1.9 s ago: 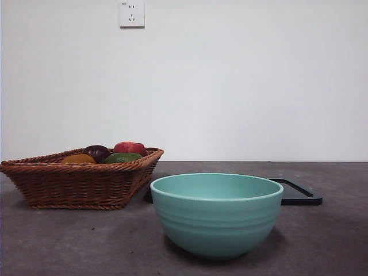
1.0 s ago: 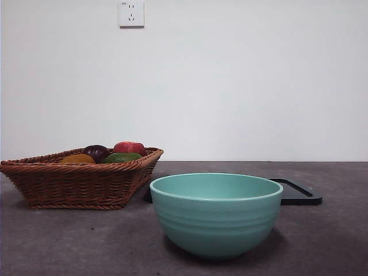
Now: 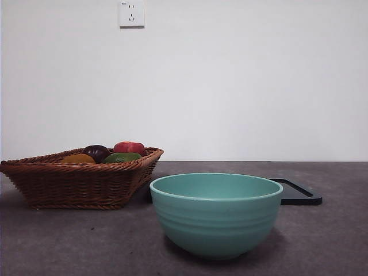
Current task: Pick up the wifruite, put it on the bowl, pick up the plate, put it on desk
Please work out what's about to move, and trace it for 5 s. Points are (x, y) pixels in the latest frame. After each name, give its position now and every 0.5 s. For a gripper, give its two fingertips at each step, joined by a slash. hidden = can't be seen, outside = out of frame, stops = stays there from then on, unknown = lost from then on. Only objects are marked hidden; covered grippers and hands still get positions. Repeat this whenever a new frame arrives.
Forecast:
brown kiwi fruit: (78, 169) (78, 169) (78, 169) (78, 169) (78, 169) (78, 169) (100, 116) (170, 140) (212, 191) (223, 208) (227, 210)
left gripper: outside outside outside outside (56, 137)/(102, 129) (60, 171)/(98, 169) (82, 118)/(121, 114) (151, 136)/(194, 139) (192, 187)/(235, 196) (193, 205)/(240, 210) (170, 82)/(214, 62)

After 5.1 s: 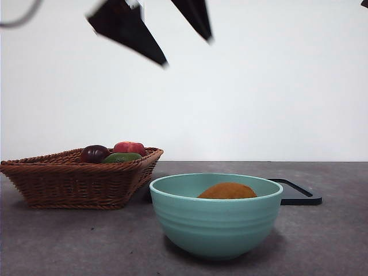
teal bowl: (217, 214) (217, 214) (217, 214) (217, 214) (217, 214) (217, 214) (217, 214) (218, 214) (209, 200) (198, 152) (211, 136)
left gripper: (166, 64)/(210, 41) (56, 21)/(83, 0) (47, 34)/(73, 0) (48, 37)/(72, 0) (51, 35)/(74, 0) stops
right gripper: (362, 4)/(366, 7) (362, 4)/(366, 8) (361, 12)/(367, 36) (324, 54)/(349, 85) (271, 123)/(308, 145) (246, 167)/(276, 175) (242, 188)/(263, 189) (244, 190)/(254, 189) (239, 178)/(249, 177) (231, 134)/(239, 135) (239, 123)/(246, 124)

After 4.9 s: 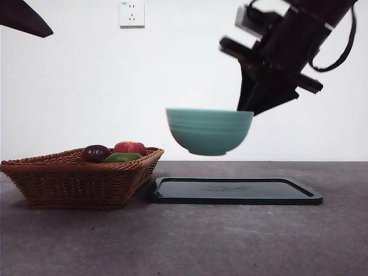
teal bowl: (209, 131) (216, 149) (220, 167) (221, 173) stops
left gripper: (51, 35)/(75, 0) (51, 35)/(75, 0) (51, 35)/(75, 0) (51, 35)/(75, 0) (51, 35)/(75, 0) (52, 35)/(76, 0) (53, 34)/(77, 0) (57, 32)/(80, 0) (59, 30)/(82, 0) (59, 30)/(82, 0) (84, 32)/(108, 0)
right gripper: (239, 118)/(246, 119) (240, 137)/(246, 138) (243, 155)/(248, 156) (242, 162)/(251, 162) (239, 141)/(258, 144) (250, 71)/(272, 80) (295, 17)/(319, 31) (334, 15)/(347, 33) (362, 10)/(367, 25) (360, 5)/(364, 8) (358, 5)/(363, 9)

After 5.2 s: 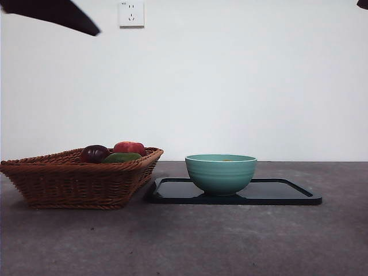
brown kiwi fruit: (228, 173) (228, 173) (228, 173) (228, 173) (228, 173) (228, 173) (210, 108) (151, 34) (88, 96) (85, 169) (85, 171)
left gripper: (99, 33)/(124, 0) (184, 61)/(215, 38) (201, 142)/(231, 137) (213, 167)/(239, 167) (216, 170)/(241, 171) (220, 173)/(242, 173) (200, 107)/(224, 104) (135, 31)/(168, 25) (72, 89)/(107, 90) (72, 161)/(104, 163) (69, 133)/(105, 123)

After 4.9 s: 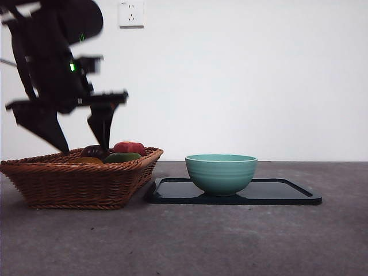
teal bowl: (221, 174) (221, 174) (221, 174) (221, 174) (221, 174) (221, 174) (221, 174) (221, 174) (221, 174) (222, 171) (229, 111)
left gripper: (68, 155)/(106, 154) (73, 50)/(102, 6) (66, 30)/(90, 0) (66, 29)/(89, 0) (65, 30)/(88, 0) stops
right gripper: outside outside outside outside (290, 0)/(316, 10) (267, 58)/(292, 68) (247, 115)/(273, 125) (238, 149)/(263, 156) (240, 163)/(255, 165) (246, 163)/(252, 163) (254, 103)/(260, 105)

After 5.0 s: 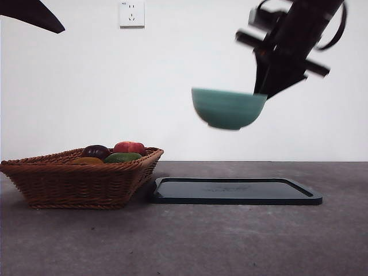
teal bowl: (229, 108) (247, 51) (243, 100) (227, 165) (223, 199) (220, 213) stops
left gripper: (63, 31)/(86, 0) (63, 31)/(86, 0) (63, 31)/(86, 0) (63, 31)/(86, 0) (63, 31)/(86, 0) (63, 31)/(86, 0) (63, 31)/(86, 0) (63, 31)/(86, 0) (68, 17)/(80, 1) (72, 7)/(76, 1) outside
right gripper: (254, 101)/(260, 102) (278, 42)/(286, 46) (271, 82)/(281, 84) (256, 145)/(266, 145) (255, 179)/(264, 177) (242, 161)/(268, 164) (245, 43)/(275, 61) (281, 13)/(309, 35) (303, 1)/(317, 14) (307, 1)/(312, 7) (307, 1)/(312, 7)

